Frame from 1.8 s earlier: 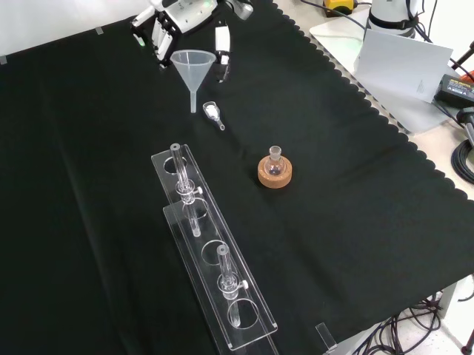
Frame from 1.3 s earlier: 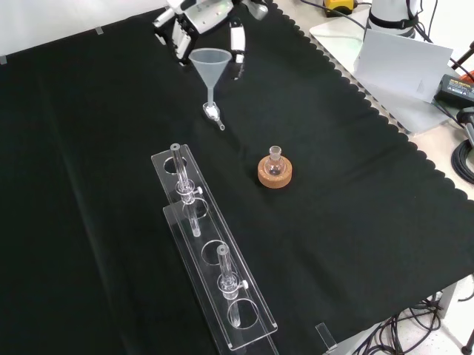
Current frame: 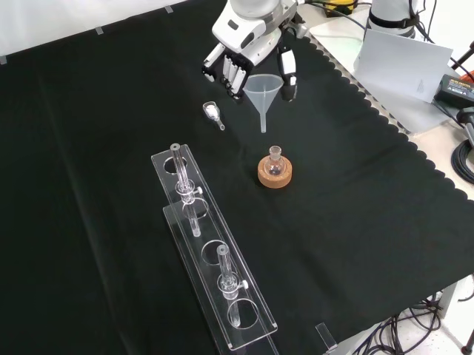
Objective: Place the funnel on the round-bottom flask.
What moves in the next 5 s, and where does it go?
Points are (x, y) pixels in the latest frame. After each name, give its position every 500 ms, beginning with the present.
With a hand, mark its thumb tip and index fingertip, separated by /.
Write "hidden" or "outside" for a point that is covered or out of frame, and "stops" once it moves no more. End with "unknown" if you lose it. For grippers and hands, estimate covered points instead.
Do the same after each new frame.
translucent plastic funnel: (263, 95) (270, 101) (275, 106) (276, 109) (278, 108) (277, 106) (273, 110) (277, 111) (278, 112) (279, 114) (280, 116)
white five-fingered robot hand: (289, 98)/(238, 99) (297, 103)/(246, 107) (302, 107)/(251, 112) (302, 110)/(252, 116) (305, 109)/(254, 115) (303, 107)/(252, 112) (299, 112)/(249, 117) (303, 113)/(253, 120) (304, 113)/(254, 121) (305, 116)/(254, 124) (305, 118)/(255, 126)

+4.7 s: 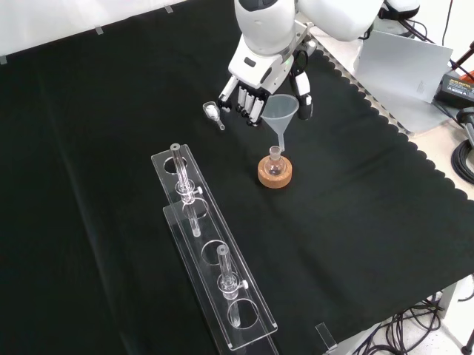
translucent plastic funnel: (279, 115) (280, 117) (278, 118) (272, 115) (267, 114) (265, 114) (267, 116) (271, 118) (272, 121) (272, 124) (271, 127)
white five-fingered robot hand: (305, 117)/(255, 125) (305, 119)/(255, 127) (303, 121)/(253, 128) (298, 118)/(247, 125) (293, 116)/(241, 123) (291, 117)/(239, 124) (292, 119)/(241, 125) (297, 120)/(245, 128) (298, 124)/(247, 131) (298, 126)/(247, 135) (296, 129)/(246, 138)

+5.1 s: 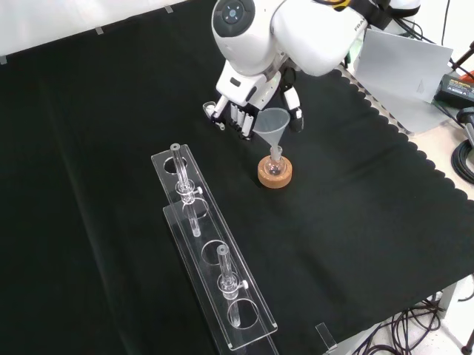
translucent plastic funnel: (271, 128) (276, 132) (266, 134) (264, 135) (265, 137) (266, 138) (269, 140) (265, 142) (269, 145) (270, 147) (273, 147)
small round-bottom glass flask: (276, 163) (278, 165) (272, 169) (270, 171) (270, 171) (269, 172) (271, 173) (270, 175) (271, 176) stops
cork ring stand: (275, 172) (279, 174) (274, 178) (272, 180) (270, 180) (269, 181) (271, 183) stops
white five-fingered robot hand: (296, 129)/(246, 138) (301, 134)/(251, 143) (291, 137)/(240, 142) (290, 139)/(238, 142) (291, 141)/(239, 144) (292, 143)/(240, 145) (294, 144)/(242, 147) (291, 147)/(239, 148) (295, 152)/(243, 153) (297, 154)/(244, 155) (299, 156)/(246, 157)

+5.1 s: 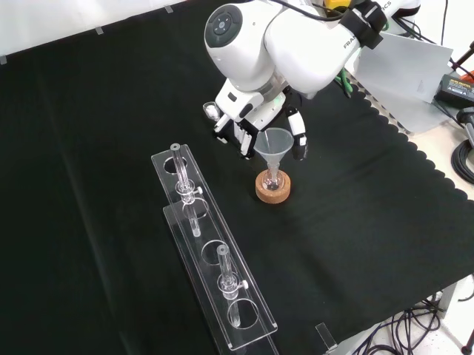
white five-fingered robot hand: (300, 157)/(247, 158) (300, 156)/(247, 157) (300, 155)/(247, 157) (302, 157)/(248, 159) (305, 160)/(251, 162) (306, 162)/(251, 165) (306, 163)/(249, 167) (303, 162)/(247, 169) (300, 161)/(245, 170) (298, 160)/(243, 171) (297, 160)/(240, 172)

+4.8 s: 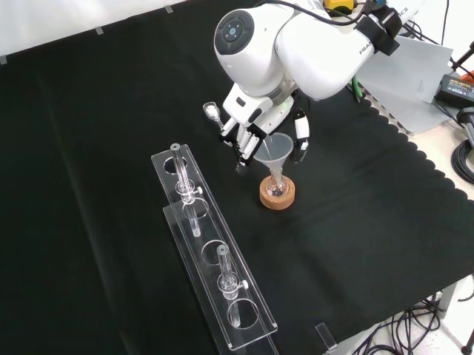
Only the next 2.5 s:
white five-fingered robot hand: (296, 160)/(241, 172) (297, 160)/(240, 172) (301, 159)/(236, 169) (308, 151)/(235, 159) (309, 140)/(231, 146) (304, 127)/(224, 129)

